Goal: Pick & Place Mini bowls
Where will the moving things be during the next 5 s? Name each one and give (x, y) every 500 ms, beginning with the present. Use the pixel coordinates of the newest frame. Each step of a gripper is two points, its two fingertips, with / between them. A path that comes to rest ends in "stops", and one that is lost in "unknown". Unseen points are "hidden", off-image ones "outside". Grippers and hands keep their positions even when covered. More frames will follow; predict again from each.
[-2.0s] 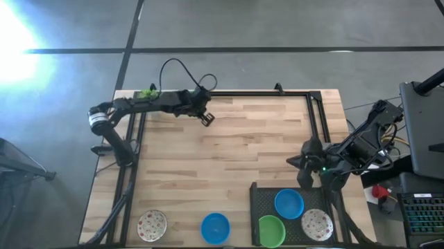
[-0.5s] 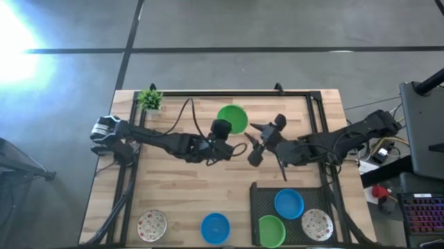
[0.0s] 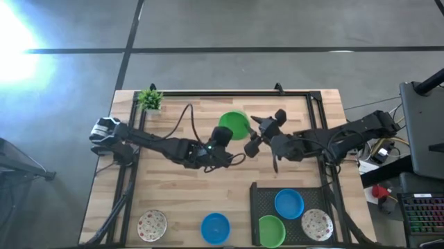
green bowl: (234, 125) (234, 124) (235, 127) (236, 128) (248, 126) (272, 152) (287, 194) (283, 219) (277, 232) (273, 231) (272, 232)
robot's left gripper: (231, 134)/(231, 134) (231, 134)/(231, 134) (232, 135)/(232, 136) (234, 136)/(232, 139) (233, 140)/(232, 144) (226, 131)/(228, 136) (223, 130)/(225, 134) (223, 130)/(225, 134) (229, 150)/(229, 155) (229, 156)/(229, 161) (229, 156)/(229, 161)
robot's right gripper: (245, 123)/(251, 117) (244, 121)/(247, 119) (245, 120)/(245, 120) (246, 119)/(246, 119) (257, 114)/(257, 114) (274, 138)/(274, 138) (285, 180)/(285, 180) (283, 207)/(283, 207) (277, 219)/(277, 219) (273, 217)/(273, 216) (272, 219)/(272, 219)

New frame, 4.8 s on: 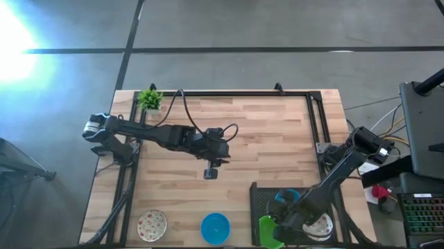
blue bowl: (215, 228) (215, 228) (215, 228) (215, 228) (215, 228) (215, 228) (215, 228) (212, 226) (208, 223) (215, 178) (225, 135)
robot's left gripper: (229, 156)/(229, 161) (229, 156)/(229, 161) (229, 156)/(229, 160) (221, 168)/(219, 173) (209, 188)/(208, 193) (206, 199)/(205, 204) (211, 211)/(211, 216) (210, 214)/(210, 218) (211, 211)/(211, 211) (213, 165)/(213, 165) (218, 120)/(218, 120)
robot's right gripper: (272, 218)/(272, 218) (272, 221)/(272, 217) (275, 221)/(276, 213) (286, 208)/(287, 202) (285, 190)/(286, 185) (290, 182)/(290, 178) (292, 180)/(292, 176) (292, 180)/(292, 176) (292, 179)/(291, 175) (287, 168)/(287, 164) (285, 147)/(287, 143)

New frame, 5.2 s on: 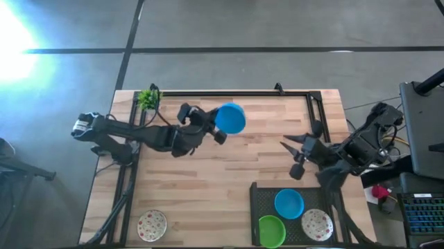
blue bowl: (230, 118) (239, 118) (243, 122) (245, 125) (252, 130) (266, 142) (279, 155) (288, 177) (290, 193) (289, 199) (290, 201)
robot's left gripper: (217, 110)/(217, 110) (226, 109)/(226, 109) (232, 113)/(232, 113) (233, 119)/(233, 119) (232, 119)/(234, 121) (229, 121)/(234, 125) (227, 127)/(231, 132) (215, 130)/(217, 133) (214, 135)/(214, 135) stops
robot's right gripper: (282, 143)/(284, 138) (264, 134)/(269, 126) (254, 127)/(259, 120) (255, 121)/(257, 118) (256, 119)/(256, 119) (263, 113)/(263, 113) (278, 133)/(278, 133) (287, 165)/(287, 165) (290, 182)/(290, 182) (289, 186)/(289, 186) (289, 189)/(289, 189)

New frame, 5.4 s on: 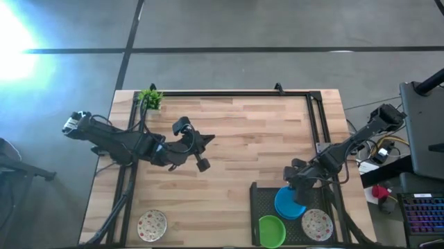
robot's left gripper: (214, 135)/(214, 135) (214, 136)/(214, 136) (211, 144)/(211, 144) (187, 177)/(187, 177) (170, 200)/(170, 200) (160, 215)/(160, 215) (161, 217)/(165, 219) (160, 230)/(164, 232) (167, 230)/(170, 233) (167, 225)/(171, 227) (166, 227)/(170, 229)
robot's right gripper: (288, 190)/(288, 190) (289, 193)/(289, 189) (286, 197)/(285, 191) (284, 199)/(283, 194) (281, 194)/(279, 191) (278, 187)/(277, 184) (278, 186)/(277, 183) (278, 185)/(276, 182) (277, 184)/(276, 181) (276, 182)/(275, 179) (276, 181)/(275, 178)

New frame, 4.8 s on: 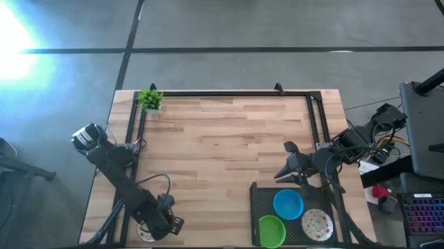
white floral bowl: (152, 225) (151, 225) (151, 225) (149, 223) (146, 219) (143, 217) hidden hidden hidden hidden hidden
robot's left gripper: (167, 226)/(171, 228) (164, 227)/(169, 229) (165, 227)/(169, 229) (163, 225)/(166, 227) (157, 226)/(157, 226) (153, 223)/(153, 223) (154, 225)/(154, 225) (163, 213)/(163, 213) (182, 188)/(182, 188) (199, 160)/(199, 160) (219, 152)/(219, 152)
robot's right gripper: (276, 182)/(275, 179) (276, 181)/(275, 178) (276, 181)/(275, 178) (275, 179)/(274, 176) (275, 179)/(274, 176) (275, 178)/(274, 175) (275, 175)/(274, 172) (274, 173)/(274, 170) (273, 169)/(273, 166) (272, 163)/(272, 160) (271, 157)/(272, 154)

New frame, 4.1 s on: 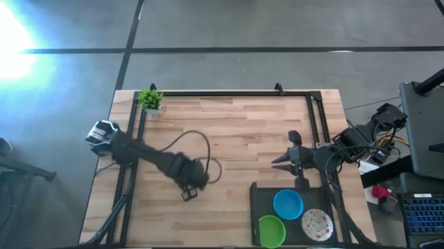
robot's left gripper: (186, 181)/(186, 181) (205, 157)/(205, 158) (222, 151)/(222, 151) (227, 152)/(227, 152) (227, 152)/(227, 152) (228, 154)/(228, 155) (229, 155)/(229, 157) (233, 155)/(232, 158) (239, 152)/(239, 154) (236, 144)/(236, 147) (225, 130)/(226, 133)
robot's right gripper: (273, 167)/(272, 164) (272, 161)/(272, 158) (271, 156)/(271, 153) (274, 151)/(274, 148) (277, 148)/(277, 145) (277, 148)/(277, 145) (277, 148)/(277, 145) (277, 148)/(277, 145) (277, 148)/(277, 145) (278, 148)/(278, 145) (270, 139)/(272, 134)

